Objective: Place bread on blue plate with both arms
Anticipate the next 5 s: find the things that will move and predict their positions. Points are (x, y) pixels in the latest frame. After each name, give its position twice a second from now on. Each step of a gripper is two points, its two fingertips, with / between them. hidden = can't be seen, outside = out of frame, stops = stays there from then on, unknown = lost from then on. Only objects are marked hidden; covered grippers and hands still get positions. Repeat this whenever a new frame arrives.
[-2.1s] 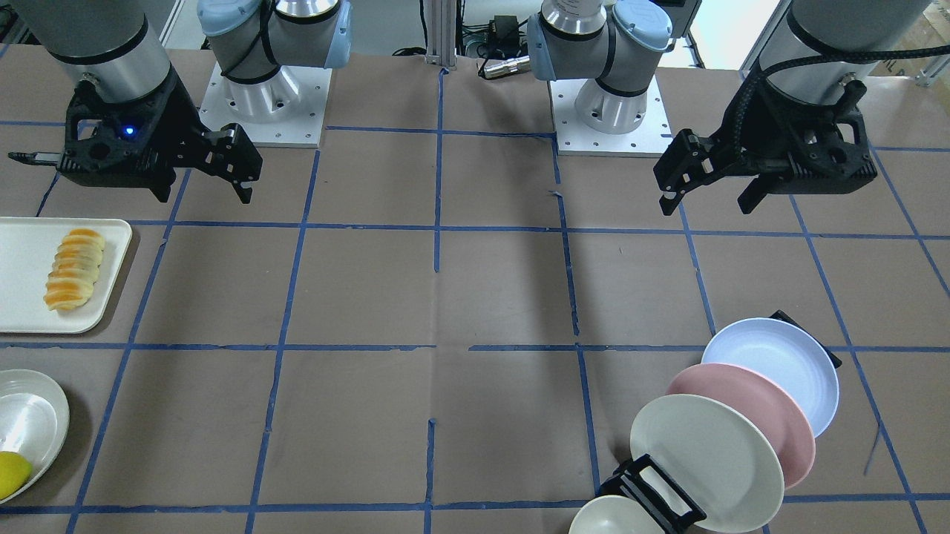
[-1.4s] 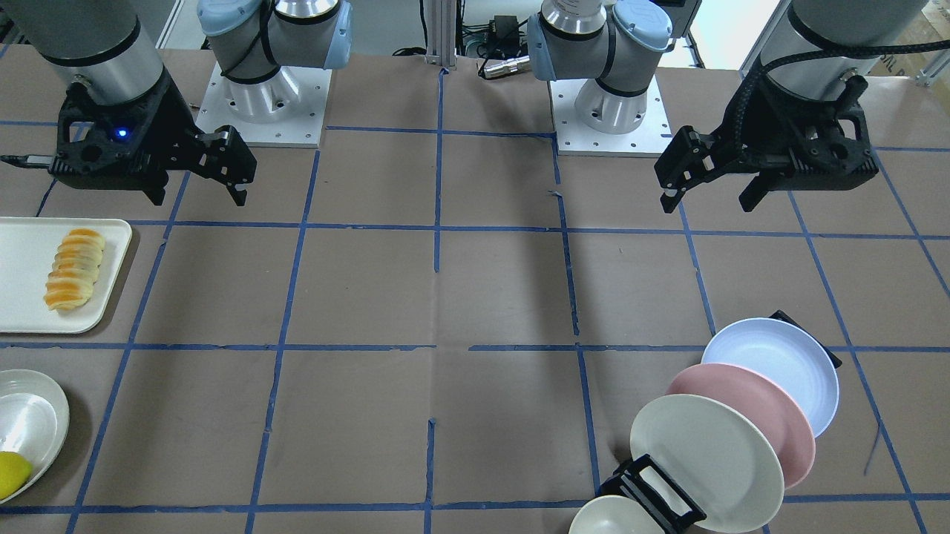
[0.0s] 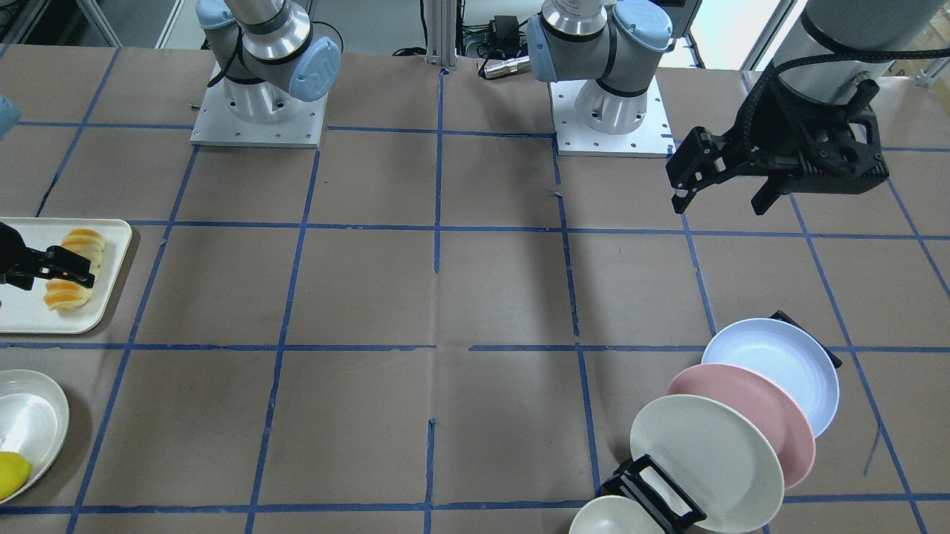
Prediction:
striped bread loaf: (74, 268) (74, 268) (74, 268) (74, 268) (74, 268) (74, 267) (59, 262) (11, 247) (8, 209) (91, 190) (208, 177)
blue plate: (770, 377) (770, 377) (770, 377) (770, 377) (770, 377) (770, 377) (770, 377) (770, 376) (768, 374) (776, 356) (788, 332)
robot's left gripper: (759, 210)/(686, 208) (865, 223)/(793, 215) (881, 291)/(819, 280) (856, 344)/(802, 332) (854, 360)/(804, 348) (850, 375)/(802, 363) (843, 382)/(797, 371) (840, 384)/(795, 372) (821, 381)/(805, 377) (834, 381)/(832, 380) (857, 342)/(854, 342)
robot's right gripper: (88, 282)/(31, 284) (82, 278)/(25, 285) (89, 272)/(34, 279) (96, 272)/(44, 278) (102, 272)/(51, 278) (96, 274)/(71, 276) (68, 273)/(59, 275) outside outside (92, 191)/(81, 192) (211, 181)/(201, 181)

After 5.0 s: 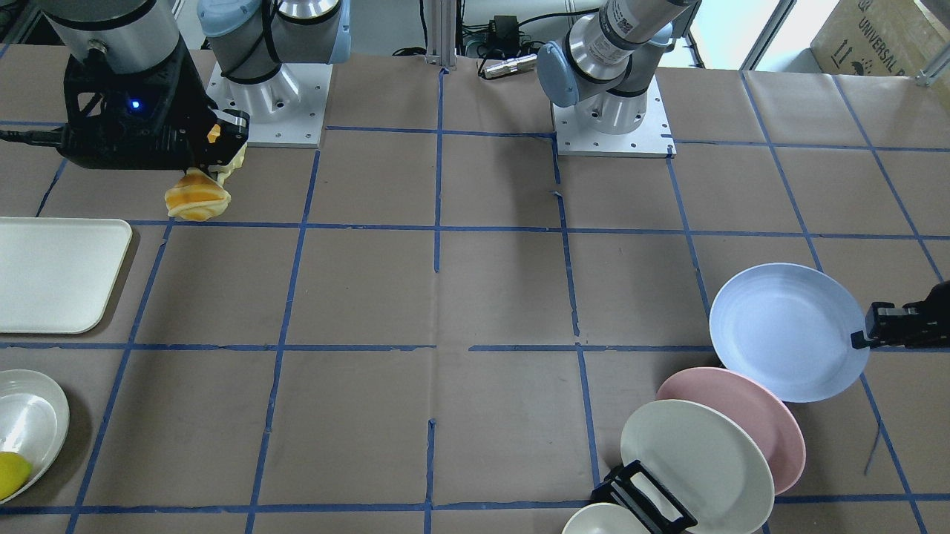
striped bread loaf: (208, 177) (219, 181) (227, 184) (228, 184) (239, 197) (258, 220) (304, 253) (407, 307) (439, 338) (449, 338) (459, 339)
blue plate: (788, 332) (725, 291) (648, 269) (538, 296) (479, 314) (459, 326) (444, 335) stops
robot's left gripper: (857, 342)/(854, 342) (841, 285)/(839, 284) (718, 259)/(716, 259) (598, 279)/(595, 279) (512, 285)/(510, 286) (511, 294)/(476, 301) (632, 316)/(568, 309) (716, 270)/(648, 263) (728, 230)/(658, 222) (730, 215)/(660, 208) (735, 212)/(664, 205)
robot's right gripper: (211, 181)/(201, 181) (233, 182)/(223, 182) (235, 188)/(226, 187) (236, 188)/(227, 188) (235, 188)/(226, 187) (238, 197)/(229, 197) (308, 254)/(300, 255) (407, 311)/(400, 311) (437, 344)/(430, 345) (446, 345)/(440, 346) (464, 338)/(425, 344)

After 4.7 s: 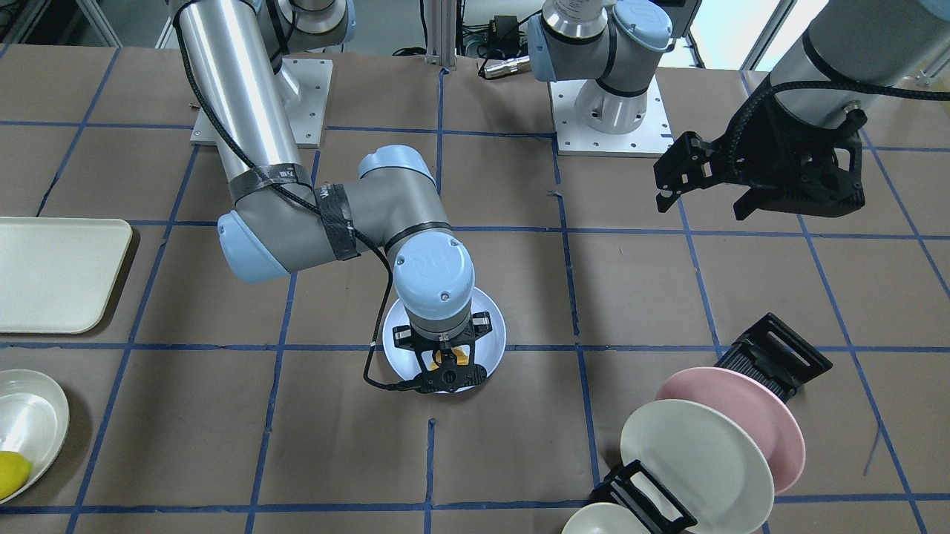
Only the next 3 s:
robot's left gripper: (732, 213)/(661, 206) (734, 211)/(663, 205) (720, 200)/(652, 195) stops
robot's right gripper: (451, 342)/(438, 344) (470, 336)/(417, 345) (441, 351)/(382, 361) (331, 347)/(258, 356) (270, 249)/(185, 257) (259, 221)/(175, 229) (261, 215)/(180, 220)

